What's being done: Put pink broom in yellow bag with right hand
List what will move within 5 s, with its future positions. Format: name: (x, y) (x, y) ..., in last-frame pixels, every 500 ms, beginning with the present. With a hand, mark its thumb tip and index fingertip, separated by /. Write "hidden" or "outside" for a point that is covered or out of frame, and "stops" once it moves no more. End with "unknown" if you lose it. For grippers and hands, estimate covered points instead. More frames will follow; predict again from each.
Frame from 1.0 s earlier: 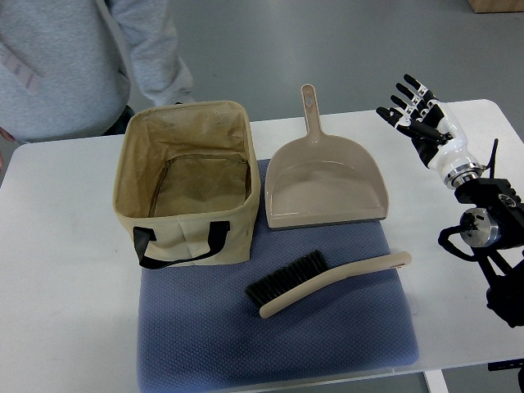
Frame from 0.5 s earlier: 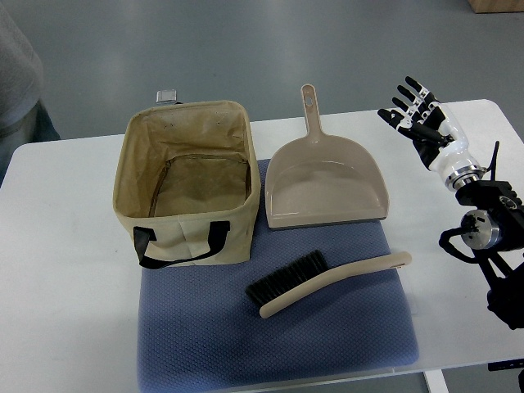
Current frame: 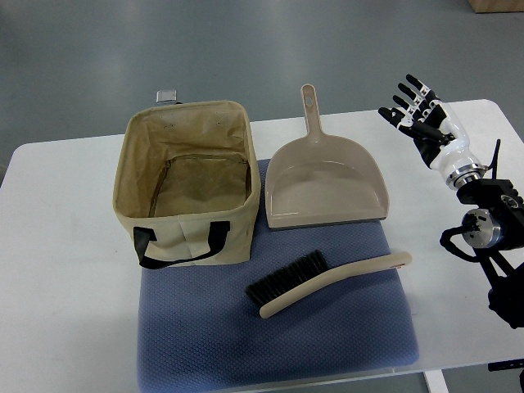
white and black robot hand: (400, 127)/(381, 111) (400, 127)/(381, 111) (394, 133)/(374, 117) (364, 141)/(372, 122) (356, 182)/(354, 152) (355, 231)/(332, 190) (355, 280)/(310, 227) (349, 281)/(316, 251) (353, 282)/(323, 258) (355, 282)/(332, 264) (359, 279)/(338, 263)

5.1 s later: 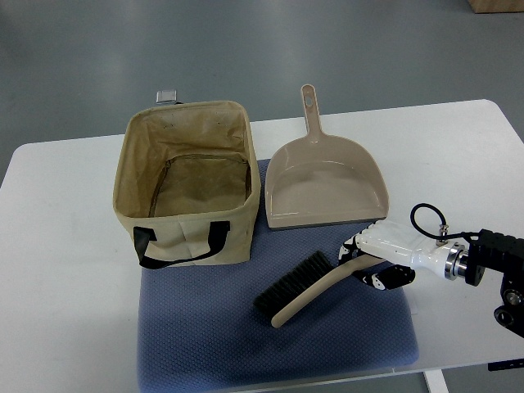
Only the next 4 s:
pink hand broom with black bristles: (320, 284) (347, 192) (332, 126) (244, 105) (220, 121) (215, 148) (212, 160) stops
white and black robot hand: (360, 278)/(340, 263) (388, 181)/(372, 169) (373, 108)/(357, 98) (284, 74)/(265, 65) (279, 67)/(257, 45) (299, 68)/(274, 27) (350, 80)/(344, 43) (381, 109)/(398, 98) (376, 134)/(393, 128)

